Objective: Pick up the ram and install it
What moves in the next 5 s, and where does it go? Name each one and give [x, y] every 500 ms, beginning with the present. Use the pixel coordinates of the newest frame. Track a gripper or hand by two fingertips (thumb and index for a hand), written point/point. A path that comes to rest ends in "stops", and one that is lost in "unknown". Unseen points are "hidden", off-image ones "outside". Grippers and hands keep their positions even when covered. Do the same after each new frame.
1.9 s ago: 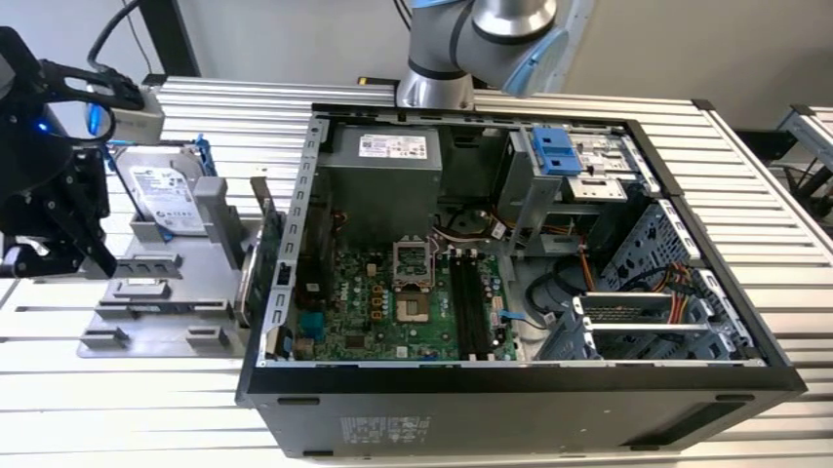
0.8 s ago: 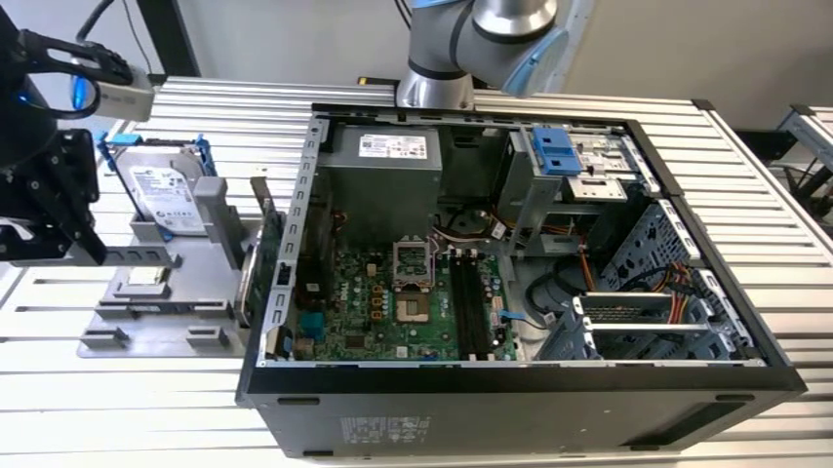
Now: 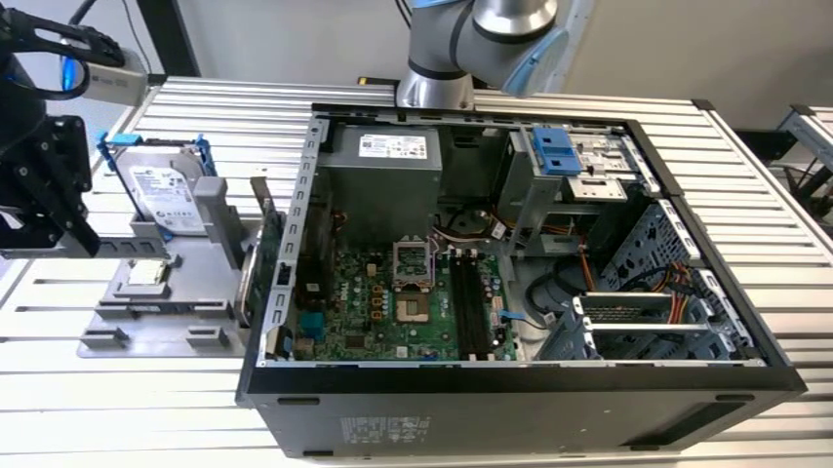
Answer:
RAM stick: [85, 248] [80, 242] [75, 235] [72, 230] [69, 227] [68, 225] [74, 225] [82, 225] [91, 224] [103, 223] [115, 222]
gripper: [84, 247]/[84, 247] [79, 241]/[79, 241] [74, 235]/[74, 235] [69, 229]/[69, 229] [67, 225]/[67, 225] [67, 225]/[67, 225] [75, 225]/[75, 225] [84, 225]/[84, 225] [96, 224]/[96, 224] [108, 222]/[108, 222] [121, 222]/[121, 222]

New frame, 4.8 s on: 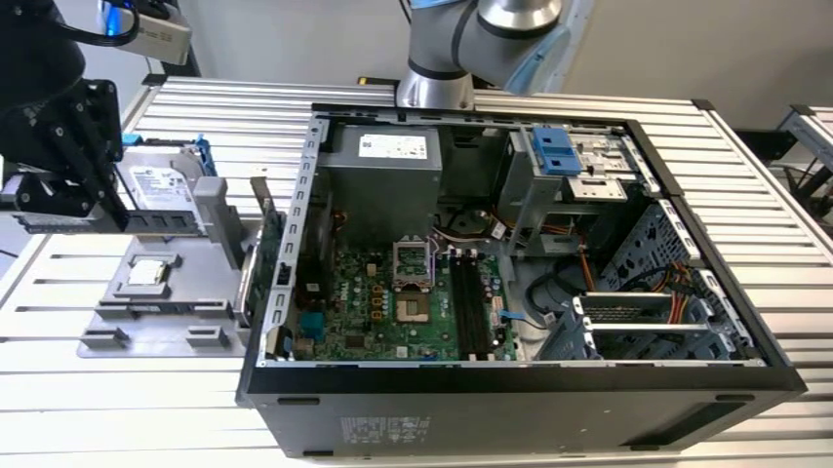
RAM stick: [111, 222] [123, 221] [131, 221] [139, 219] [145, 218] [151, 216] [159, 215] [166, 213] [176, 212] [190, 212] [204, 212]
gripper: [116, 222]/[116, 222] [128, 221]/[128, 221] [138, 221]/[138, 221] [146, 221]/[146, 221] [149, 219]/[149, 219] [150, 213]/[150, 213] [162, 213]/[162, 213] [173, 213]/[173, 213] [186, 213]/[186, 213] [198, 213]/[198, 213] [211, 213]/[211, 213]

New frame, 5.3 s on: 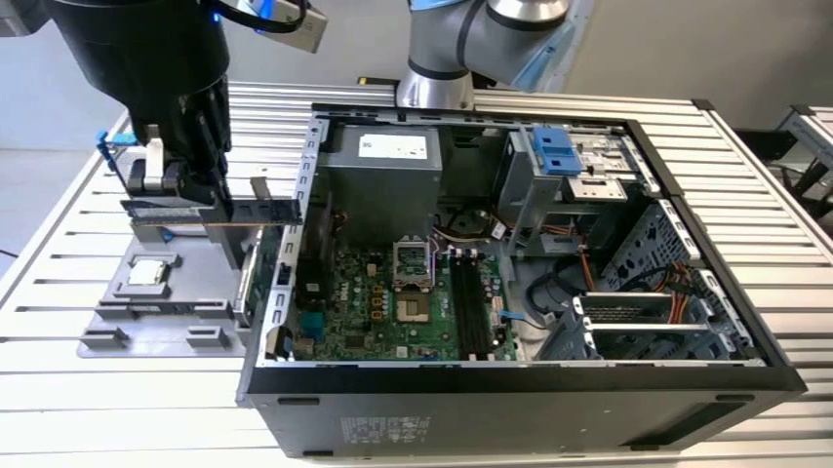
RAM stick: [212, 212] [227, 212] [241, 212] [256, 212] [270, 212] [284, 213] [299, 213] [313, 213] [326, 213] [339, 212] [352, 212]
gripper: [220, 213]/[220, 213] [234, 213]/[234, 213] [249, 213]/[249, 213] [263, 213]/[263, 213] [278, 213]/[278, 213] [293, 213]/[293, 213] [307, 213]/[307, 213] [320, 214]/[320, 214] [333, 214]/[333, 214] [345, 214]/[345, 214] [358, 214]/[358, 214]

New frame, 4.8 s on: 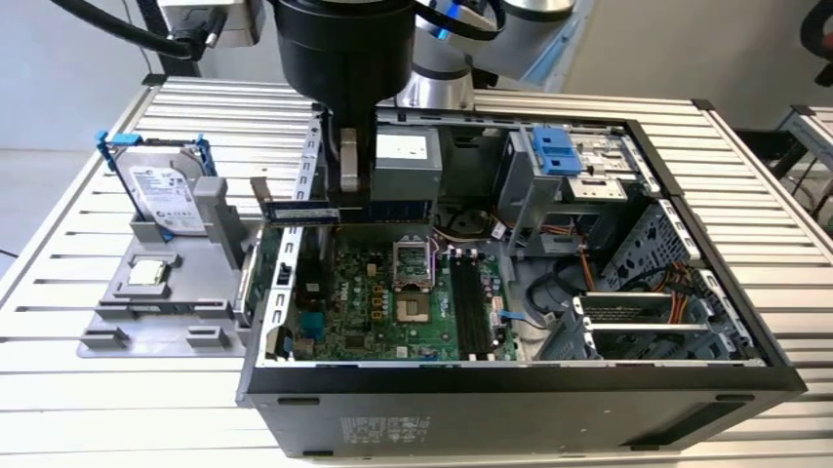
RAM stick: [348, 212] [359, 212] [370, 211] [381, 211] [393, 211] [405, 211] [417, 211] [430, 211] [443, 211] [458, 211] [474, 211]
gripper: [353, 214]/[353, 214] [365, 213]/[365, 213] [375, 214]/[375, 214] [386, 213]/[386, 213] [400, 214]/[400, 214] [414, 214]/[414, 214] [420, 213]/[420, 213] [434, 213]/[434, 213] [448, 212]/[448, 212] [461, 212]/[461, 212] [478, 212]/[478, 212]

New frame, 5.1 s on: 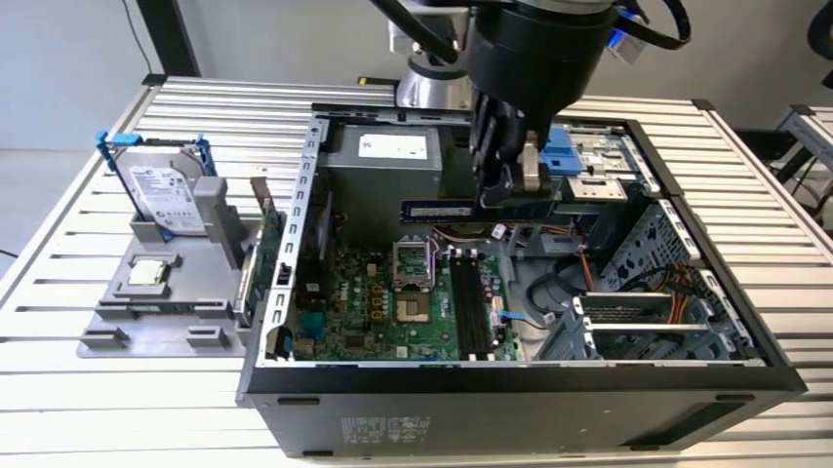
RAM stick: [478, 211] [492, 211] [502, 210] [505, 209] [505, 208] [504, 207] [504, 205] [502, 195] [501, 183] [501, 172] [510, 168]
gripper: [481, 212]/[481, 212] [496, 212]/[496, 212] [505, 211]/[505, 211] [507, 210]/[507, 210] [508, 210]/[508, 210] [507, 208]/[507, 208] [507, 207]/[507, 207] [504, 198]/[504, 198] [501, 185]/[501, 185] [501, 173]/[501, 173] [509, 170]/[509, 170]

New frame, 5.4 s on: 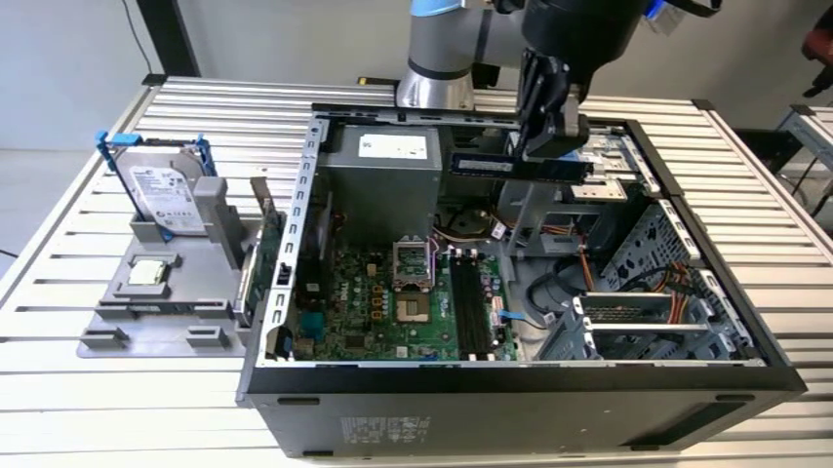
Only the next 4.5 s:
smartphone: hidden hidden hidden hidden [770, 53] [757, 64] [745, 76] [733, 87] [713, 104] [694, 117]
human hand: outside outside outside outside [781, 34]/[765, 30] [770, 45]/[755, 42] [760, 56]/[744, 53] [749, 67]/[734, 64] [732, 85]/[717, 82] [721, 103]/[702, 98]

